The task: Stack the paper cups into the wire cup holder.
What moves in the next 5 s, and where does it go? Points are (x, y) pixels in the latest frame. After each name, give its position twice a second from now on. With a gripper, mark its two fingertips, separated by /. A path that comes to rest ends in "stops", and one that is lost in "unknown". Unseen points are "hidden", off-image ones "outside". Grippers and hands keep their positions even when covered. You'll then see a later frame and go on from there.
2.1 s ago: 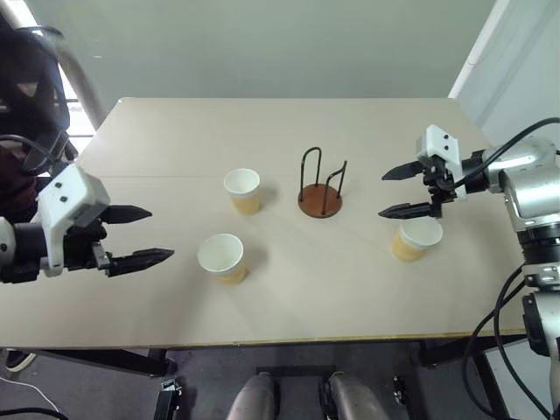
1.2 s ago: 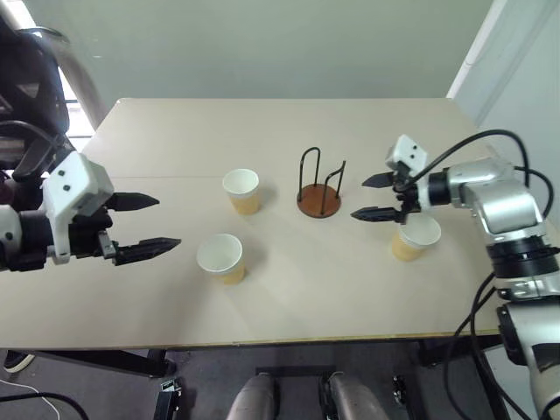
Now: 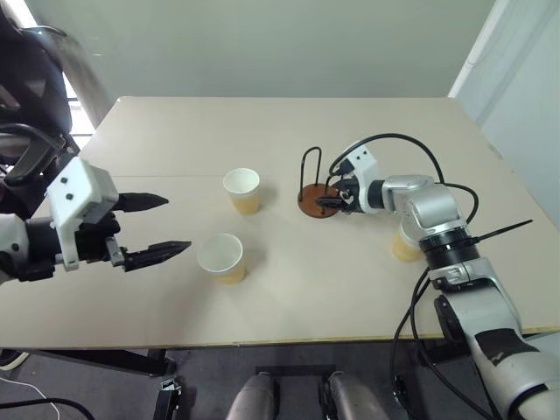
wire cup holder with wooden base: (320, 187) (318, 210) (315, 236) (305, 258) (301, 260) (296, 262) (292, 267) stops
yellow and white paper cup: (416, 239) (416, 239) (414, 238) (406, 234) (406, 234) (406, 234) (406, 234) (406, 234) (406, 234) (405, 234) (393, 222)
left gripper: (169, 201)/(192, 243) (164, 199)/(187, 241) (166, 199)/(188, 242) (189, 202)/(205, 252) (189, 231)/(199, 284) (186, 237)/(196, 290) (185, 238)/(195, 291) (178, 235)/(189, 285) (191, 231)/(200, 280) (187, 235)/(197, 283) (183, 236)/(194, 284)
right gripper: (326, 188)/(315, 200) (328, 213)/(322, 220) (329, 239)/(326, 245) (322, 259)/(318, 266) (318, 261)/(314, 267) (313, 258)/(314, 273) (309, 255)/(316, 283) (368, 233)/(384, 277) (402, 219)/(412, 261) (399, 230)/(403, 254) (394, 226)/(391, 235)

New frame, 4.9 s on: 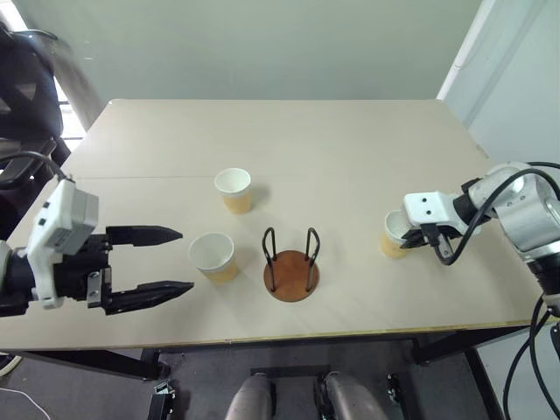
yellow and white paper cup: (403, 234) (350, 175) (291, 207) (294, 228) (295, 243) (295, 258) (295, 258) (295, 258) (296, 258) stops
yellow and white paper cup: (213, 258) (210, 259) (210, 259) (210, 259) (210, 259) (210, 259) (210, 259) (210, 259) (211, 257) (232, 237) (301, 195)
left gripper: (183, 236)/(194, 284) (182, 235)/(193, 283) (184, 239)/(195, 287) (182, 241)/(195, 290) (180, 242)/(193, 291) (178, 244)/(191, 293) (183, 250)/(193, 296) (203, 256)/(208, 296) (214, 261)/(217, 279) (232, 242)/(236, 249) (296, 200)/(299, 211)
right gripper: (402, 238)/(400, 247) (361, 177)/(355, 189) (309, 207)/(303, 222) (306, 229)/(302, 243) (300, 230)/(307, 255) (331, 206)/(349, 247) (408, 172)/(420, 216) (418, 167)/(437, 217) (416, 167)/(434, 218) (425, 169)/(445, 224) (438, 168)/(456, 227)

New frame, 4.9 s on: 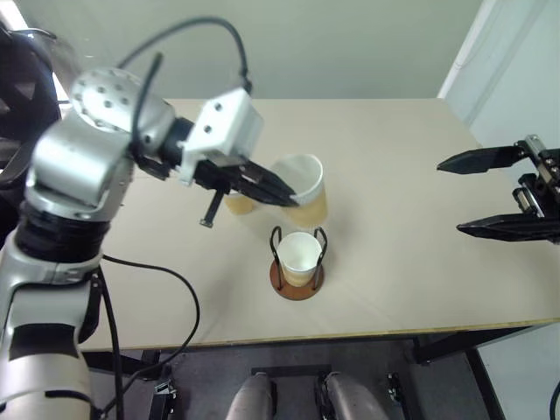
wire cup holder with wooden base: (294, 265) (304, 267) (306, 267) stops
yellow and white paper cup: (298, 258) (306, 260) (308, 261) stops
yellow and white paper cup: (299, 189) (307, 220) (309, 232) (310, 249) (311, 253) stops
yellow and white paper cup: (235, 191) hidden hidden hidden hidden (248, 191) (241, 190) (242, 193) (241, 197) (273, 209) (305, 222)
left gripper: (295, 193)/(298, 205) (302, 227)/(303, 237) (306, 239)/(306, 247) (315, 237)/(302, 260) (294, 213)/(280, 251) (247, 186)/(249, 222) (233, 188)/(239, 220) (242, 190)/(244, 209) (244, 202)/(247, 209) (270, 214)/(272, 223) (297, 227)/(297, 238)
right gripper: (437, 167)/(456, 227) (442, 170)/(457, 230) (443, 174)/(454, 233) (441, 178)/(451, 236) (443, 177)/(447, 233) (445, 175)/(441, 226) (444, 175)/(439, 225) (444, 176)/(438, 226) (445, 175)/(440, 227) (449, 181)/(445, 235) (454, 186)/(451, 243)

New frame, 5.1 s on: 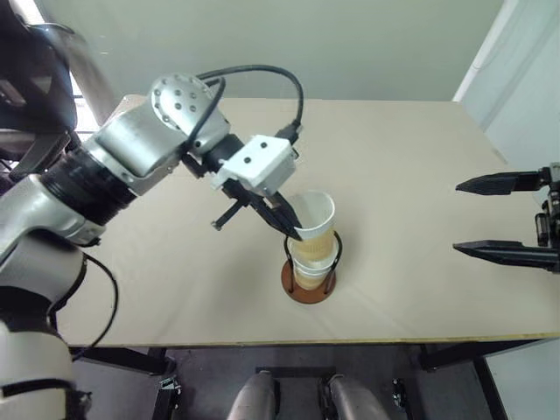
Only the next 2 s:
yellow and white paper cup: (312, 224) (313, 233) (314, 250) (300, 251) (304, 249)
left gripper: (302, 229)/(302, 241) (310, 232)/(305, 244) (334, 205)/(305, 245) (183, 159)/(201, 195) (112, 200)/(150, 224)
right gripper: (455, 187)/(452, 245) (456, 190)/(452, 248) (453, 191)/(449, 247) (420, 176)/(417, 219) (392, 177)/(391, 212)

